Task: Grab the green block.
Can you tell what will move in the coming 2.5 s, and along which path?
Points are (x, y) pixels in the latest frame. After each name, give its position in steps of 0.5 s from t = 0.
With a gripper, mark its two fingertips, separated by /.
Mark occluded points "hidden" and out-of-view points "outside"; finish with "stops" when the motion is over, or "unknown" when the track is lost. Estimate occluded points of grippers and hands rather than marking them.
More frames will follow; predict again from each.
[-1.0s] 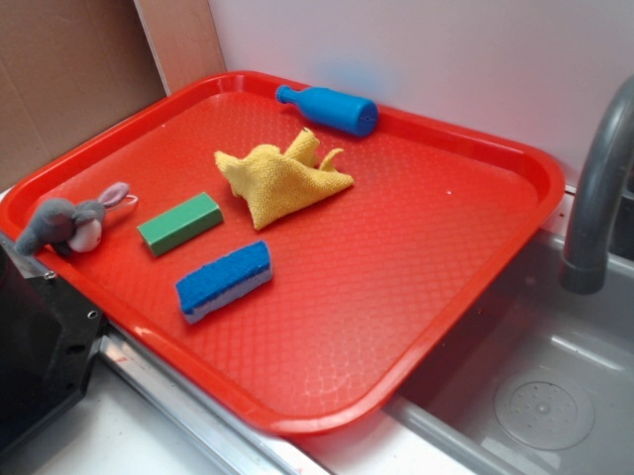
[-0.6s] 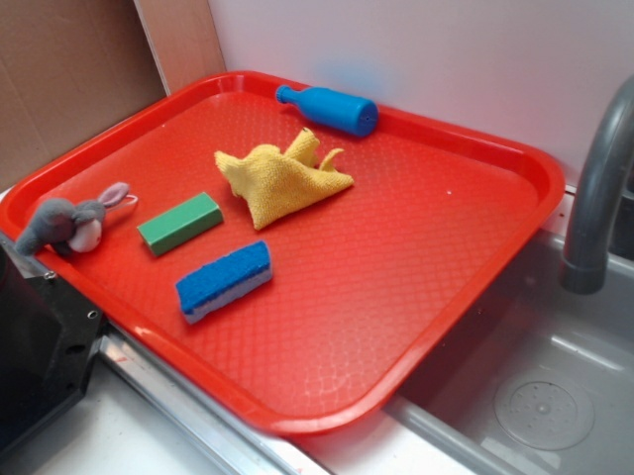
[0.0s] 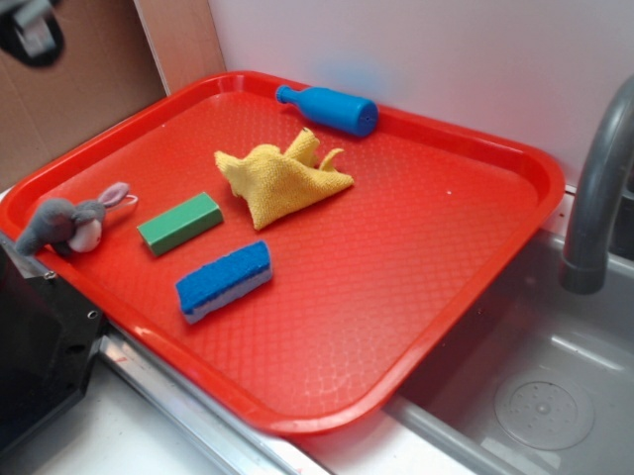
green block: (180, 224) (180, 224) (180, 225) (176, 204) (169, 167) (163, 138)
gray plush bunny: (69, 223) (69, 223) (77, 222) (86, 222) (87, 225) (88, 228)
robot's right gripper: (15, 8)/(58, 25) (72, 103)/(119, 122) (136, 184)/(184, 207) (187, 224)/(222, 248) (149, 220)/(184, 242) (163, 107)/(208, 122)

